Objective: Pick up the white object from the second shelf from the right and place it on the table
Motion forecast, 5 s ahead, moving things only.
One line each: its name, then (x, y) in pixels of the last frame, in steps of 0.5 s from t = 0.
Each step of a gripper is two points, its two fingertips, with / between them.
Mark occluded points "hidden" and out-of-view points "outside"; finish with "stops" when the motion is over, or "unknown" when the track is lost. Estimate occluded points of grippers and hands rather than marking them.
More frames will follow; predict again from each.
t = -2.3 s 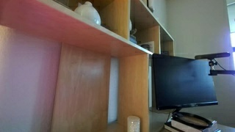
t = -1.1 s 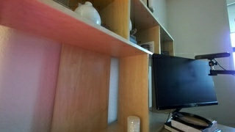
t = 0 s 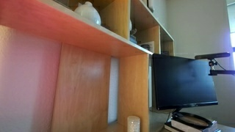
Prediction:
gripper: outside outside outside outside outside outside (222, 14)/outside (215, 15)/(226, 2) (215, 17)/(227, 4) (213, 20)/(224, 8) (206, 20)/(216, 8)

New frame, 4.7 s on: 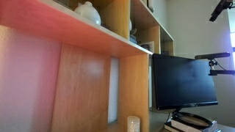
gripper: (211, 20)/(222, 8) (202, 19)/(212, 7) (192, 19)/(199, 6) (184, 23)/(190, 12) (182, 21)/(187, 10) (182, 22)/(187, 11) (180, 28)/(184, 18) (177, 32)/(181, 22) (171, 30)/(175, 20) (166, 30)/(169, 20) (162, 31)/(164, 21)

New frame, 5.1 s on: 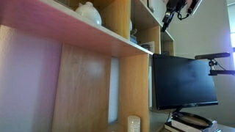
gripper: (162, 31)/(163, 22) (162, 32)/(163, 22) (160, 34)/(161, 25) (150, 33)/(150, 26) (145, 30)/(145, 23) (144, 30)/(142, 23) (143, 30)/(141, 23) stops

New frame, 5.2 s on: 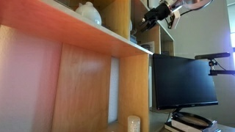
white and green plush toy: (125, 26) (125, 26) (125, 26) (125, 26) (125, 26) (125, 26) (125, 26) (126, 25) (133, 24) (142, 26) (149, 33)
gripper: (142, 31)/(139, 25) (140, 33)/(138, 28) (138, 32)/(136, 27) (138, 32)/(136, 26) (136, 33)/(134, 28) (134, 33)/(132, 30) (133, 32)/(132, 32) (133, 32)/(133, 31) (138, 35)/(138, 34) (149, 35)/(149, 34) (158, 29)/(158, 29)

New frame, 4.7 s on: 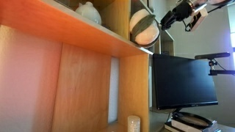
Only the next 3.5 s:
white and green plush toy: (144, 29) (152, 37) (155, 40) (161, 41) (181, 45) (188, 43) (190, 48) (169, 96)
gripper: (154, 32)/(154, 31) (161, 29)/(161, 28) (165, 31)/(165, 30) (173, 27)/(173, 26) (179, 27)/(180, 27) (186, 25)/(186, 25) (191, 26)/(192, 25) (191, 27)/(194, 23)

